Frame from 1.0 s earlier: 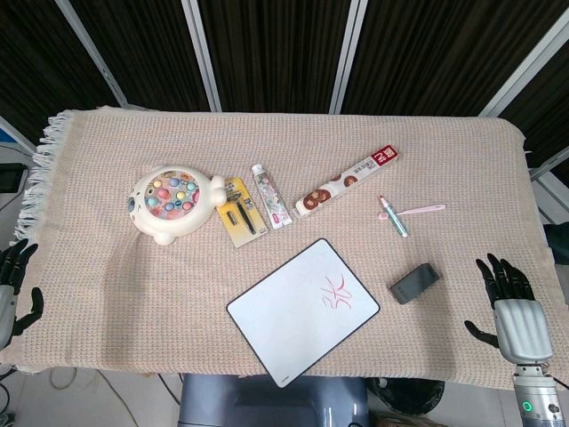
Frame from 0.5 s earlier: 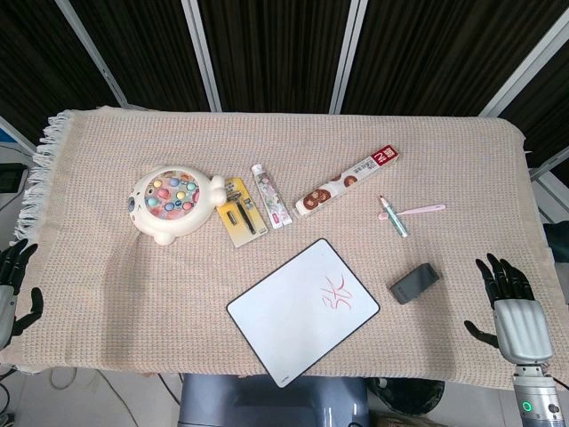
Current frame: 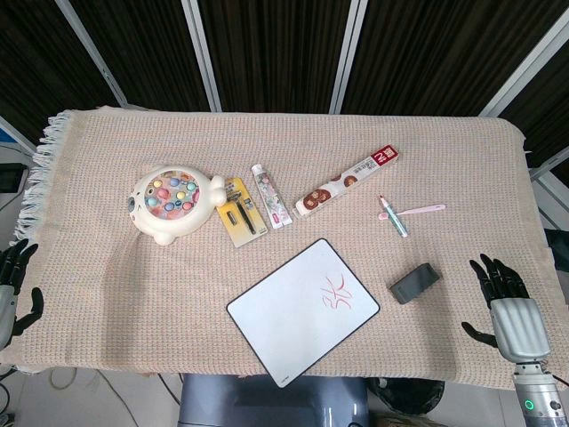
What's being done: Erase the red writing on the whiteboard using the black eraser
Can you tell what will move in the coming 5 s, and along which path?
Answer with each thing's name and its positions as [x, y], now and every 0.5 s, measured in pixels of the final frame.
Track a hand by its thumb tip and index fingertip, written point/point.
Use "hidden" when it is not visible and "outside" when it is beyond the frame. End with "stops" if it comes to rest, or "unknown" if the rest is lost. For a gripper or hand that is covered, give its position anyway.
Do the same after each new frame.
black eraser: [414, 283] [414, 283] [414, 283] [414, 283] [413, 282] [414, 284] [412, 285] [388, 282] [355, 283] [331, 283] [325, 288]
right robot hand: [462, 323]/[470, 261] [451, 326]/[445, 264] [434, 316]/[421, 265] [424, 305]/[407, 266] [419, 297]/[403, 267] [417, 296]/[403, 269] [414, 296]/[404, 273] [391, 293]/[380, 271] [359, 293]/[346, 271] [334, 293]/[321, 271] [330, 298]/[315, 276]

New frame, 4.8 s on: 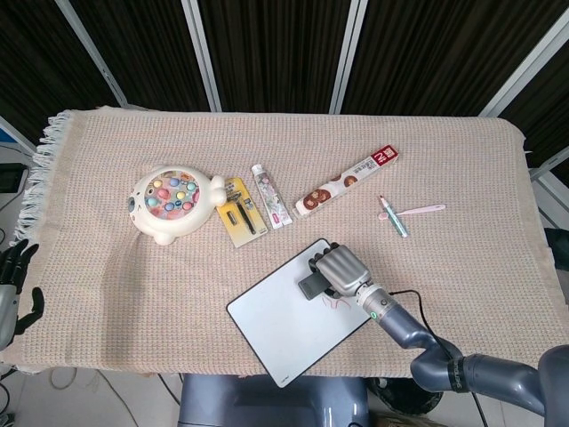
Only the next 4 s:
black eraser: [321, 281] [331, 298] [340, 308] [342, 302] [337, 279] [352, 264] [388, 260] [413, 264] [419, 268]
right robot hand: [325, 291]/[311, 270] [336, 307]/[321, 286] [345, 318]/[330, 297] [347, 311]/[332, 290] [340, 289]/[329, 268] [353, 274]/[344, 252] [387, 270]/[380, 247] [412, 275]/[405, 252] [423, 277]/[411, 234]

